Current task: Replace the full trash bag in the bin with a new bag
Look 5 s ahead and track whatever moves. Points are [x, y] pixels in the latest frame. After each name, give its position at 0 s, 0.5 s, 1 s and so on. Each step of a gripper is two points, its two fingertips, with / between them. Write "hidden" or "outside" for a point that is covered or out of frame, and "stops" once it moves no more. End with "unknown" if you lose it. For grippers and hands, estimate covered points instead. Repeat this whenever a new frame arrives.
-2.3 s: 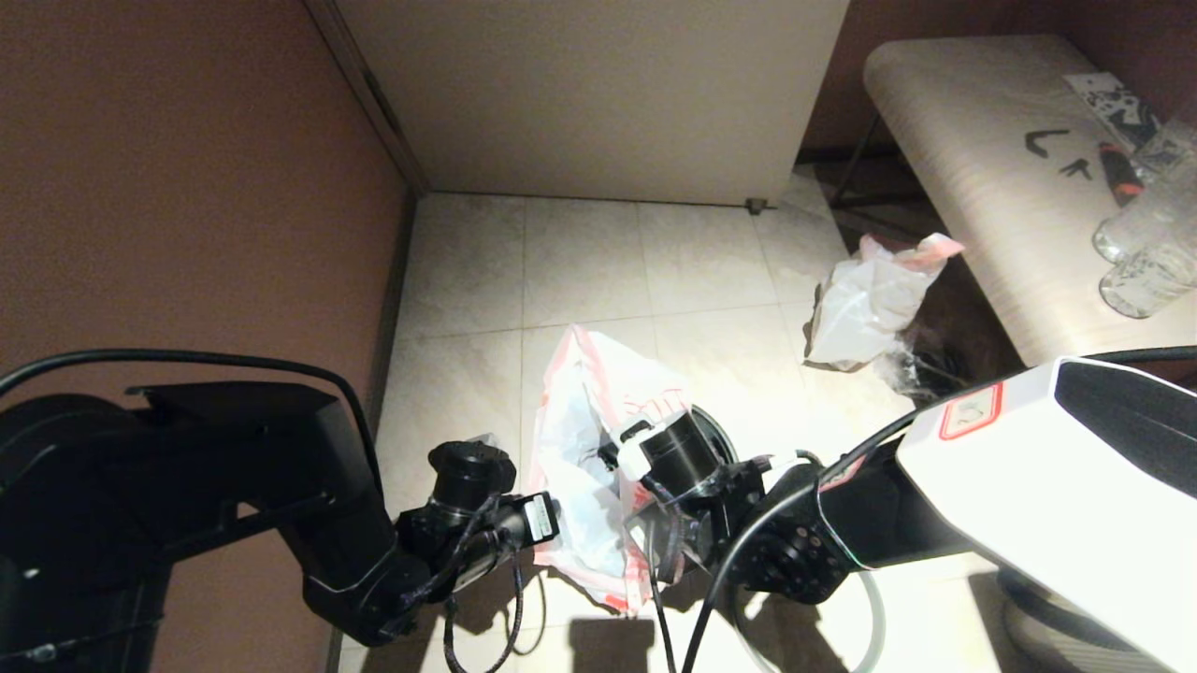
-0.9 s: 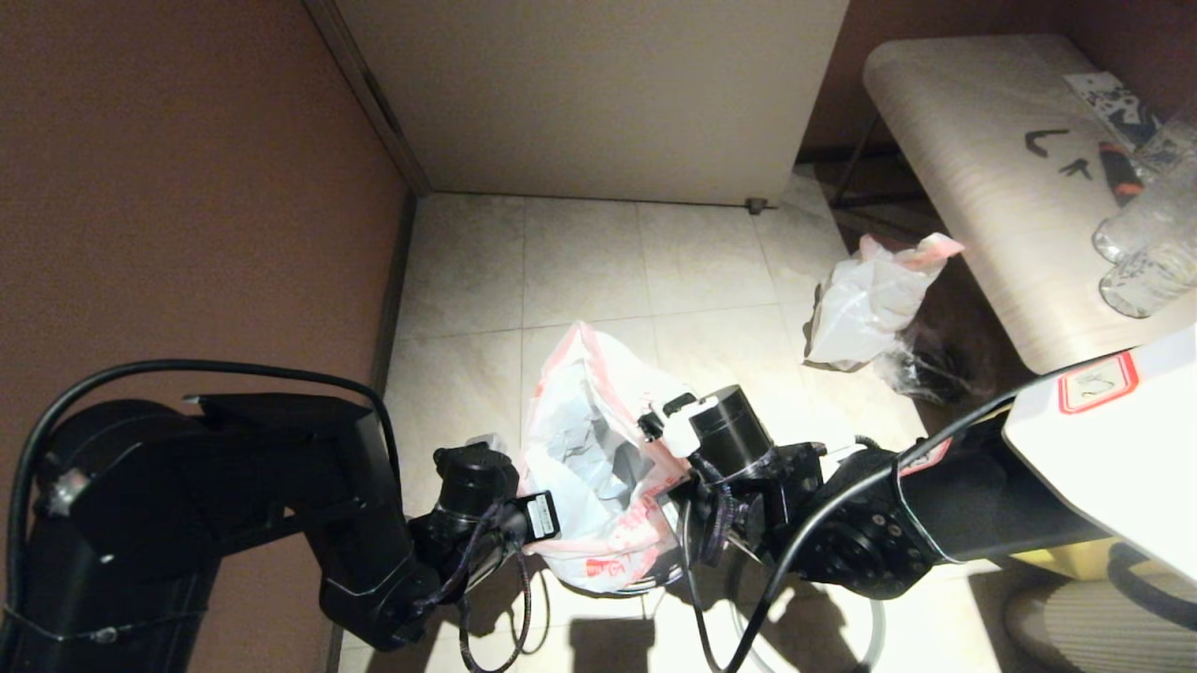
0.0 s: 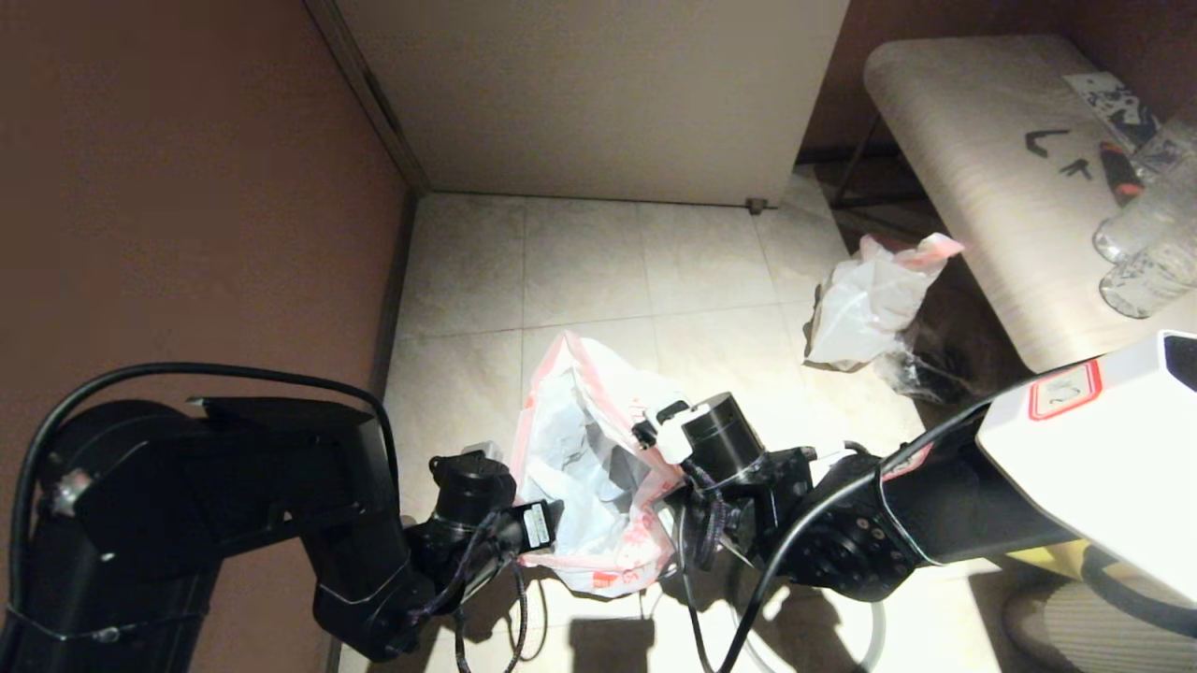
white plastic bag with red print: [598, 469] [598, 469] [600, 469] [608, 465] [619, 445] [612, 463] [610, 487] [605, 488] [574, 450] [572, 438] [579, 452]
round black trash bin: [619, 503] [619, 503] [619, 503] [619, 503] [619, 503] [619, 503] [618, 498] [613, 486] [592, 457] stops
robot's left gripper: [510, 516]/[560, 506] [533, 509]/[535, 509] [532, 502]/[533, 502] [532, 491]/[532, 490] [545, 439]/[546, 439] [518, 494]/[519, 494] [531, 541]/[532, 541] [537, 539]/[538, 539] [512, 501]/[513, 501] [496, 488]/[497, 488] [505, 504]/[506, 504]
robot's right gripper: [683, 479]/[685, 479] [683, 481]/[685, 480] [689, 479]/[690, 478] [715, 499]/[716, 498] [701, 415]/[702, 414] [720, 491]/[721, 491] [721, 544]/[722, 543] [699, 534]/[700, 533] [656, 477]/[657, 476] [667, 486]/[668, 485] [689, 498]/[690, 497]

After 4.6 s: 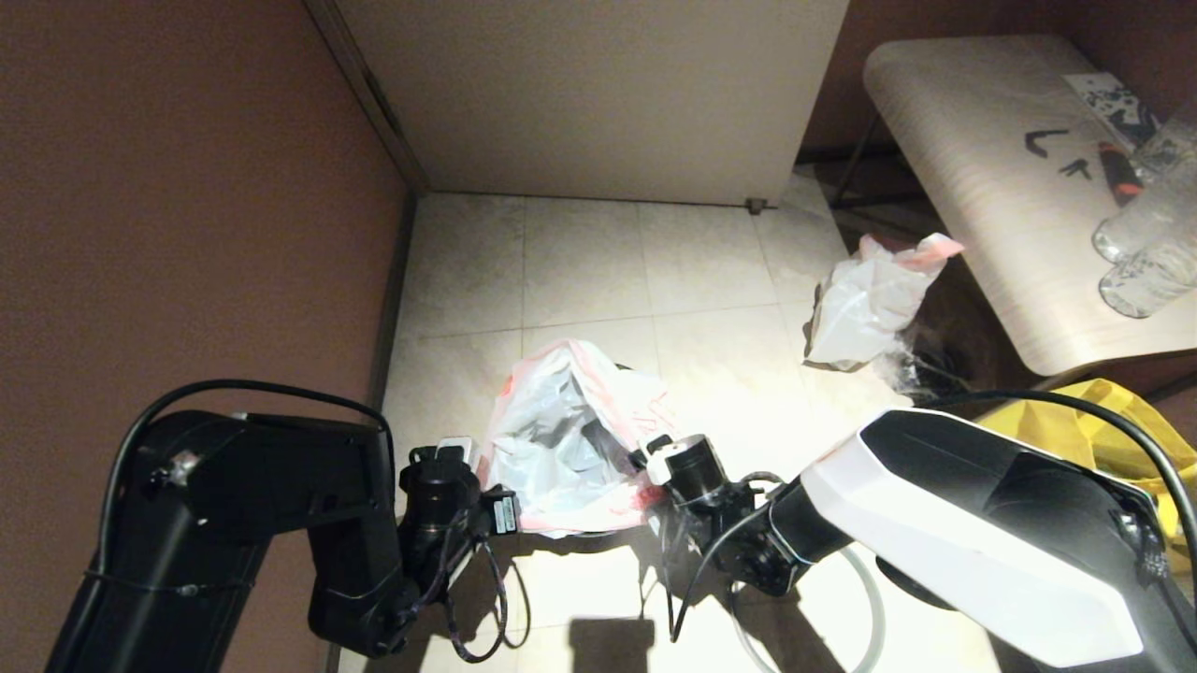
white plastic bag with red print: [576, 441] [581, 456] [591, 479] [589, 460] [586, 458] [588, 468] stops
robot's left gripper: [496, 491]/[497, 491] [506, 509]/[506, 509] [505, 537]/[507, 537] [502, 497]/[503, 497] [493, 504]/[522, 505] [456, 554]/[515, 554] [498, 545]/[536, 535] [538, 529]/[549, 524] [519, 527]/[567, 505] [525, 521]/[563, 504] [533, 505]/[540, 501]
robot's right gripper: [673, 489]/[675, 488] [691, 500]/[692, 500] [701, 517]/[702, 516] [692, 483]/[693, 482] [693, 486]/[694, 485] [693, 496]/[695, 495] [693, 500]/[695, 500] stops

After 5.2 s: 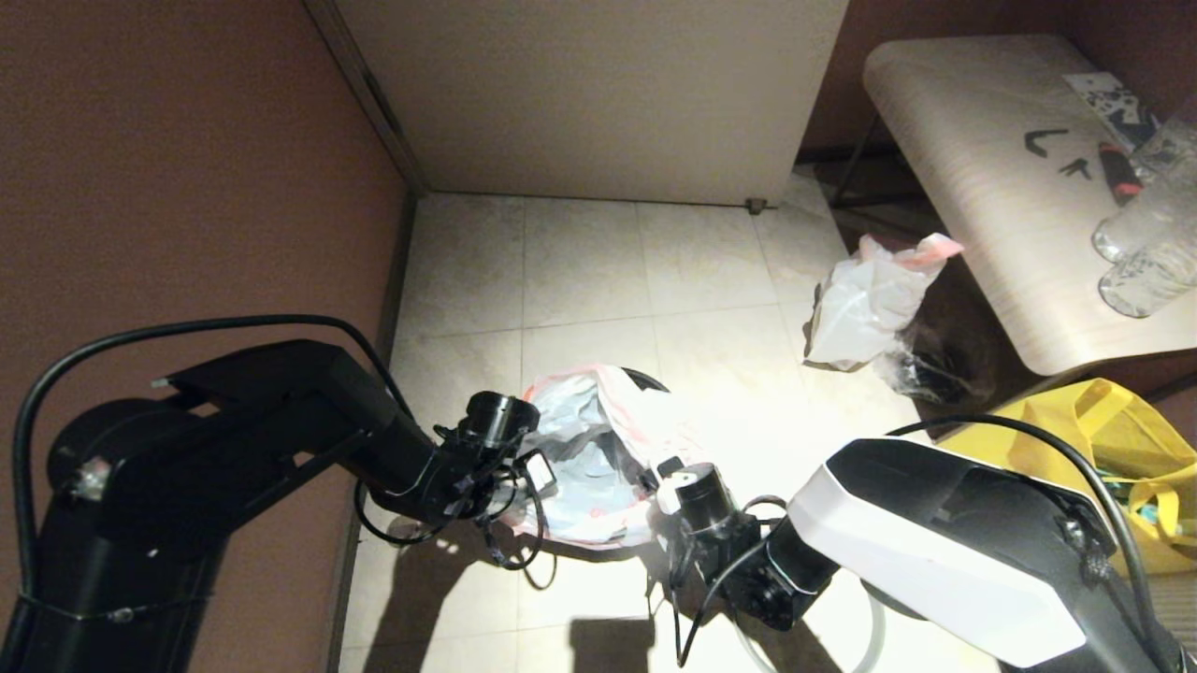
white plastic bag with red print: [595, 458] [582, 432] [588, 438] [592, 442] [594, 443] [595, 443] [597, 446] [599, 446] stops
robot's left gripper: [524, 488]/[530, 484] [515, 465]/[521, 462] [518, 461]/[524, 458] [519, 463]/[525, 459] [519, 464]/[525, 460] stops
robot's right gripper: [684, 500]/[685, 499] [662, 468]/[663, 467] [653, 471]/[669, 461] [655, 504]/[699, 476] [648, 498]/[697, 465] [644, 471]/[646, 470] [662, 462]/[664, 462] [685, 445]/[687, 444] [694, 440]/[696, 439] [706, 417]/[707, 417] [707, 415]/[709, 414]

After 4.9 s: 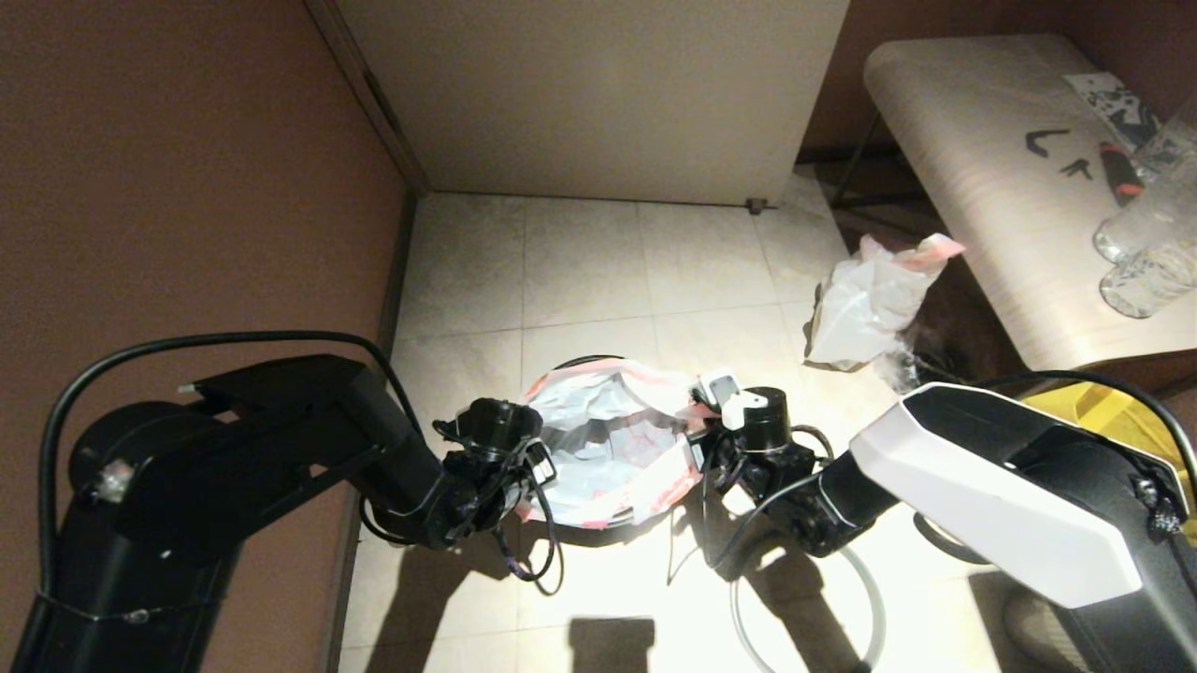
white plastic bag with red print: [608, 443] [612, 451] [620, 463] [627, 475] [635, 486] [645, 498] [650, 504] [648, 505] [643, 499] [637, 492] [630, 487]
round black trash bin: [602, 451] [606, 456] [616, 469] [626, 483] [635, 495] [645, 512] [649, 518] [647, 516] [642, 511] [635, 506] [628, 502]
robot's left gripper: [523, 471]/[529, 468] [533, 480]/[540, 477] [543, 492]/[549, 490] [550, 502]/[557, 500] [558, 513]/[565, 511] [565, 516]/[572, 515] [564, 519]/[571, 518] [565, 505]/[572, 504] [559, 498]/[566, 497] [552, 488]/[559, 486] [550, 482]/[568, 478]
robot's right gripper: [710, 415]/[711, 414] [709, 420]/[711, 420] [714, 401]/[715, 401] [711, 398]/[712, 398] [679, 401]/[680, 400] [657, 403]/[658, 402] [645, 389]/[646, 389] [640, 391]/[641, 391] [657, 381]/[658, 381] [650, 388]/[651, 388] [664, 350]/[665, 349]

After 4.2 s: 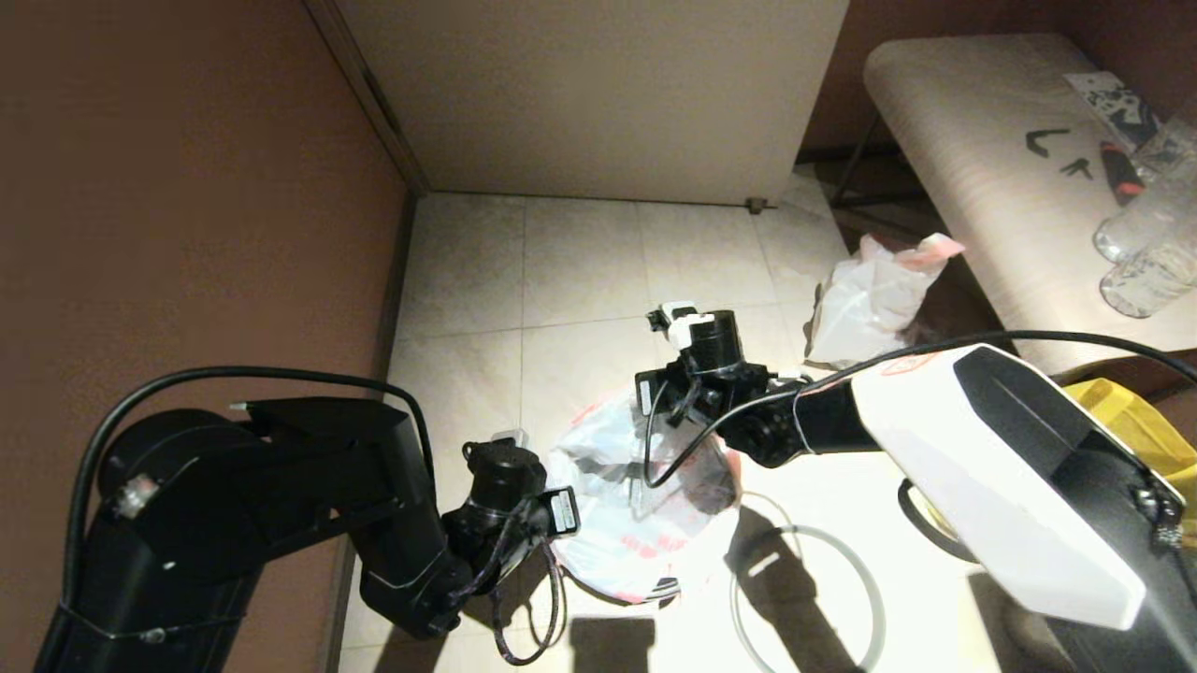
white plastic bag with red print: [641, 495] [634, 490] [628, 485] [621, 480] stops
robot's left gripper: [555, 495]/[562, 494] [550, 482]/[557, 481] [541, 487]/[575, 481] [526, 490]/[577, 480] [526, 469]/[567, 460] [518, 400]/[519, 399] [514, 412]/[515, 412] [516, 425]/[517, 425] stops
robot's right gripper: [651, 372]/[653, 372] [659, 376]/[660, 376] [661, 352]/[663, 352] [673, 370]/[675, 369] [668, 386]/[670, 386] [636, 438]/[637, 437] [620, 493]/[621, 493] [647, 508]/[648, 507] [623, 498]/[624, 497] [684, 500]/[685, 499] [828, 472]/[830, 472]

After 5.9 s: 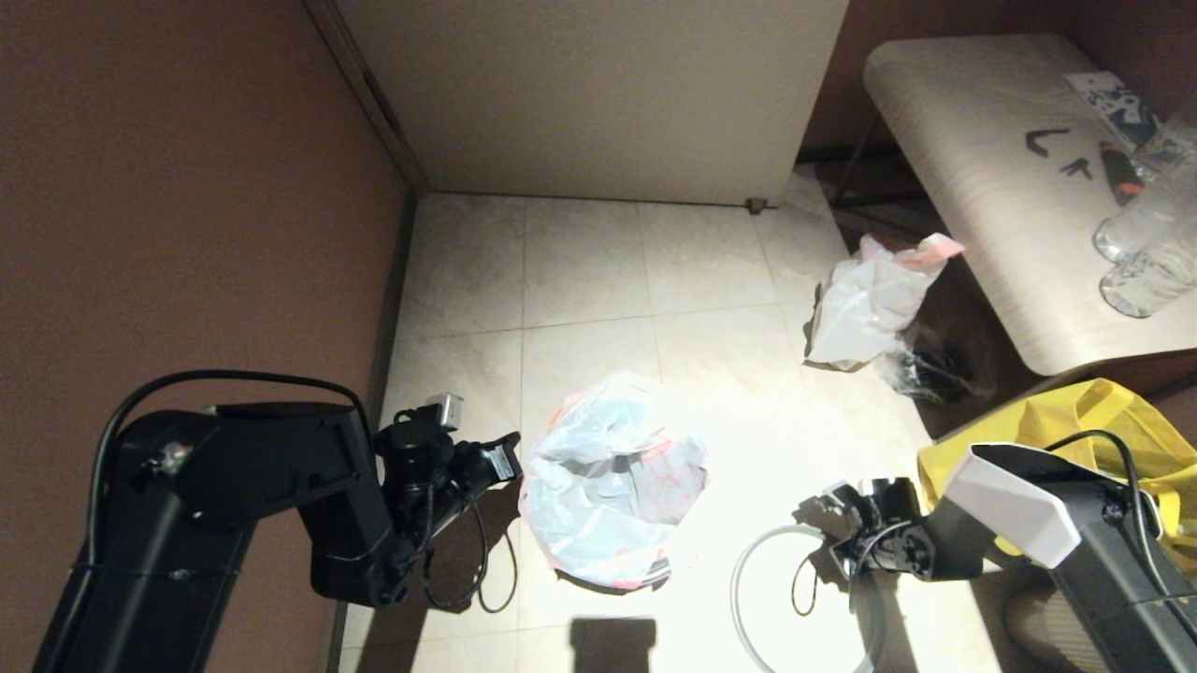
gray plastic bin ring: [806, 606] [806, 606] [806, 606] [803, 568] [816, 495] [834, 377] [794, 276] [688, 396] [637, 460] [636, 476] [627, 483]
robot's left gripper: [516, 437]/[517, 437] [517, 437]/[517, 437] [515, 435]/[516, 435] [515, 435]/[516, 435] [514, 434]/[515, 434] [513, 434]/[513, 434] [509, 420]/[510, 420] [488, 372]/[489, 372] stops
robot's right gripper: [844, 545]/[850, 542] [832, 553]/[863, 536] [850, 552]/[856, 548] [864, 532]/[865, 531] [887, 463]/[888, 463] [936, 334]/[937, 333] [898, 236]/[899, 235] [759, 384]/[760, 384] [725, 437]/[727, 437] [726, 456]/[727, 456] [705, 458]/[706, 458]

